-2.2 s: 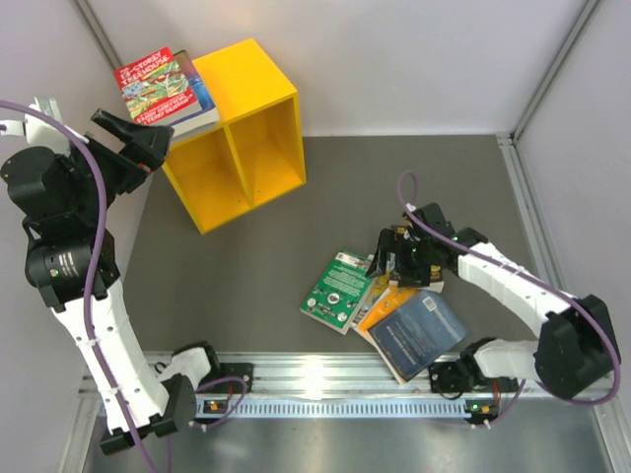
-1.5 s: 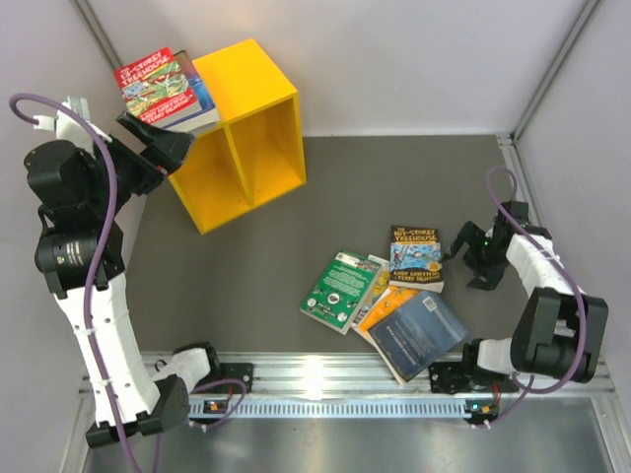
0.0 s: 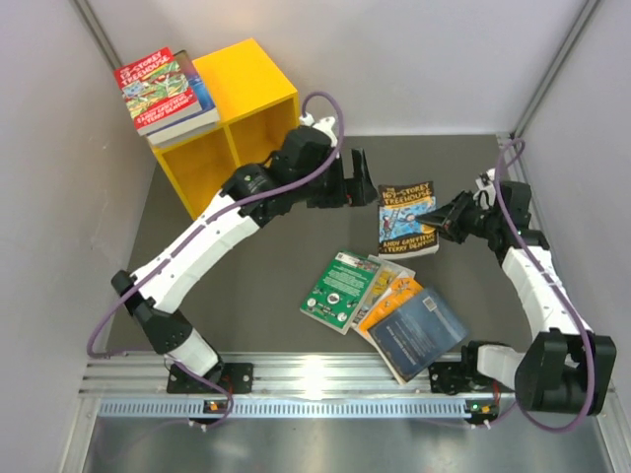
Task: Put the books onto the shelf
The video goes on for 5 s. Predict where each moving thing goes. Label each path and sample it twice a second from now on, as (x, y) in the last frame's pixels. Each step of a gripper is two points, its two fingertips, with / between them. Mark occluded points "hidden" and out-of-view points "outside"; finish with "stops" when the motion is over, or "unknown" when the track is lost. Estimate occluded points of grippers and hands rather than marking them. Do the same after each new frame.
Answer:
black Treehouse book: (407, 220) (395, 218) (384, 221) (379, 228) hidden hidden (279, 172) (273, 157) (271, 151) (276, 148) (282, 145)
robot's left gripper: (338, 197)/(375, 194) (352, 196)/(383, 193) (370, 190)/(376, 190) (354, 203)/(362, 203) (291, 163)/(299, 163) (290, 190)/(297, 191) (263, 155)/(269, 154) (270, 152)/(276, 152) (271, 138)/(277, 138) (279, 135)/(284, 135) (267, 145)/(296, 145)
robot's right gripper: (419, 220)/(420, 222) (399, 221)/(399, 224) (394, 221)/(393, 223) (389, 238)/(390, 239) (390, 245)/(399, 264) (389, 263)/(402, 283) (390, 277)/(406, 298) (391, 288)/(409, 310) (391, 307)/(408, 330) stops

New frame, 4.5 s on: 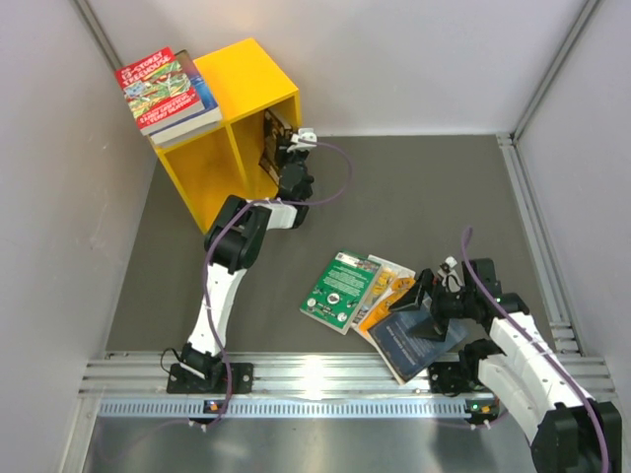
red Treehouse book with green back: (340, 292) (340, 292) (340, 292) (340, 292) (340, 292) (340, 292) (333, 292) (310, 299) (318, 281) (324, 271) (338, 259)
robot's left gripper: (279, 135)/(284, 134) (267, 145)/(296, 144) (278, 144)/(310, 144) (296, 177)/(333, 178) (287, 217)/(318, 215) (260, 247)/(289, 239) (253, 255)/(282, 246) (253, 256)/(285, 247) (274, 250)/(308, 252) (278, 236)/(311, 246) (300, 251)/(325, 263)
robot's right gripper: (390, 308)/(406, 331) (389, 306)/(405, 329) (390, 306)/(405, 327) (389, 279)/(404, 298) (378, 249)/(399, 266) (359, 263)/(386, 273) (346, 262)/(366, 272) (339, 279)/(340, 279) (335, 240)/(336, 240) (348, 236)/(349, 235) (368, 218)/(368, 218)

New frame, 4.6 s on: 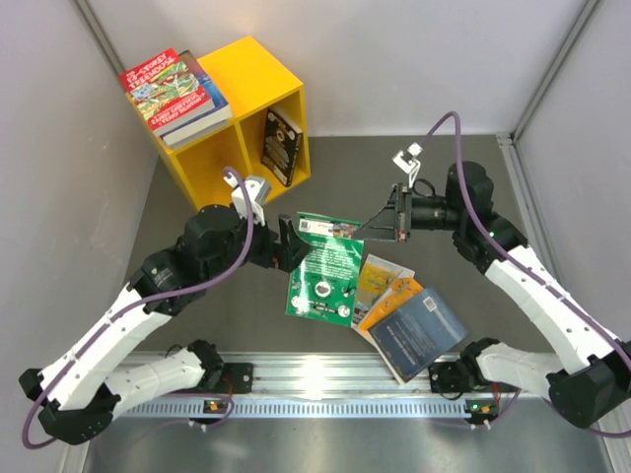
red Treehouse book with green back: (325, 269) (341, 256) (340, 249) (338, 243) (315, 232) (297, 227) (287, 230) (281, 239) (278, 248) (277, 259) (286, 261)
robot's left gripper: (278, 235)/(310, 246) (305, 255)/(328, 266) (292, 247)/(314, 257) (324, 262)/(333, 266) (299, 247)/(306, 249) (286, 250)/(293, 252) (287, 254)/(294, 256) (281, 259)/(288, 260) (273, 272)/(280, 274) (274, 262)/(304, 272) (266, 233)/(302, 240)
robot's right gripper: (353, 233)/(353, 233) (369, 219)/(369, 219) (374, 215)/(374, 215) (373, 211)/(372, 212) (373, 191)/(385, 203) (336, 212)/(355, 229) (286, 176)/(302, 199) (274, 187)/(291, 207) (278, 214)/(279, 216) (275, 223)/(278, 226) (288, 237)/(291, 239)

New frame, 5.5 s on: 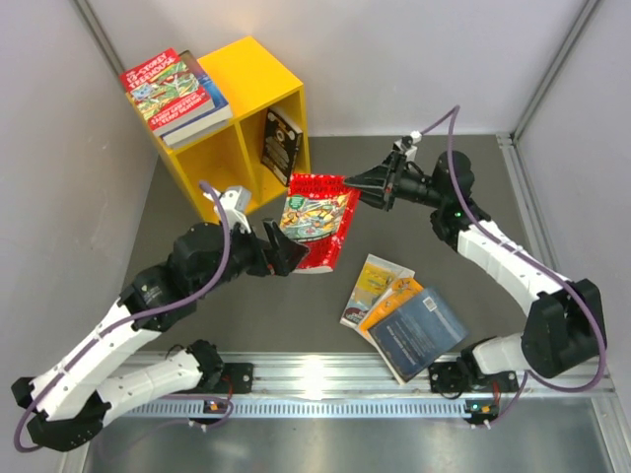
red Treehouse book with green back: (318, 223) (325, 216) (329, 214) (328, 211) (327, 208) (322, 207) (310, 189) (290, 155) (278, 152) (272, 154) (272, 156)
robot's left gripper: (275, 246)/(306, 248) (299, 233)/(310, 232) (311, 231)/(315, 231) (303, 219)/(309, 219) (306, 219)/(311, 219) (268, 227)/(302, 224) (190, 231)/(231, 219) (179, 243)/(220, 230) (160, 248)/(200, 232) (156, 261)/(195, 246) (159, 264)/(199, 250)
robot's right gripper: (342, 184)/(342, 188) (357, 183)/(354, 187) (367, 174)/(349, 198) (345, 212)/(344, 233) (338, 211)/(339, 221) (335, 199)/(337, 202) (314, 197)/(318, 198) (293, 154)/(298, 154) (281, 156)/(286, 156) (269, 160)/(273, 161) (268, 163)/(271, 164)

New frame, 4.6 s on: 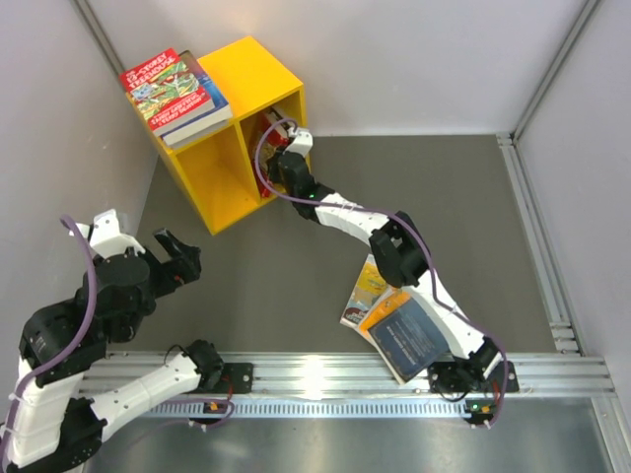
orange book: (399, 318) (399, 318) (399, 318) (399, 318) (399, 318) (399, 318) (403, 318) (408, 318) stops
robot's left gripper: (158, 263)/(197, 248) (161, 264)/(201, 250) (166, 261)/(205, 247) (177, 258)/(216, 245) (297, 266)/(328, 265) (382, 282)/(410, 290) (387, 296)/(411, 304) (400, 294)/(400, 294) (353, 233)/(353, 233) (328, 285)/(352, 285) (372, 291)/(379, 292)
robot's right gripper: (268, 162)/(272, 163) (264, 163)/(274, 164) (265, 179)/(290, 181) (302, 185)/(333, 187) (419, 240)/(452, 257) (423, 272)/(455, 292) (429, 274)/(462, 293) (429, 275)/(462, 293) (422, 254)/(453, 272) (410, 261)/(439, 279) (402, 270)/(428, 288)

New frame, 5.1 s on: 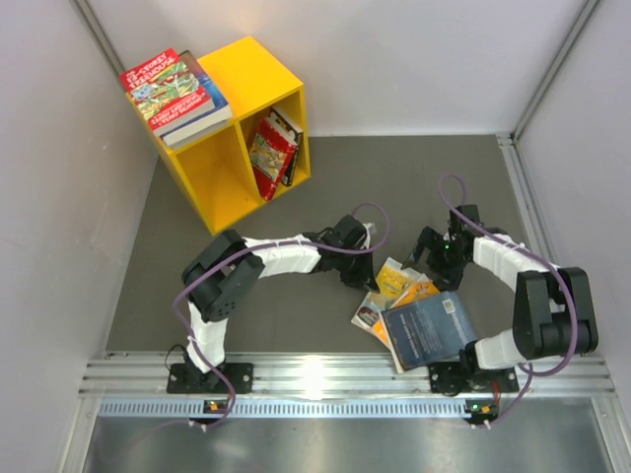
yellow illustrated paperback: (389, 300) (379, 273) (363, 236) (368, 245) (359, 246) (350, 275) (353, 275) (356, 275) (348, 262) (334, 249) (320, 231)
robot's left gripper: (376, 292)/(377, 292) (366, 277)/(369, 277) (354, 223)/(357, 222) (354, 239)/(357, 237) (346, 241)/(349, 240) (332, 274)/(335, 273) (335, 279)/(338, 277) (333, 271)/(336, 269) (324, 261)/(327, 260) (314, 258)/(322, 256) (220, 205)/(258, 197)
robot's right gripper: (402, 270)/(428, 289) (400, 253)/(425, 272) (391, 209)/(409, 230) (374, 215)/(382, 236) (364, 219)/(366, 232) (362, 243)/(362, 258) (355, 287)/(360, 292) (355, 283)/(367, 290) (355, 263)/(357, 265) (342, 257)/(344, 260) (312, 221)/(316, 221)

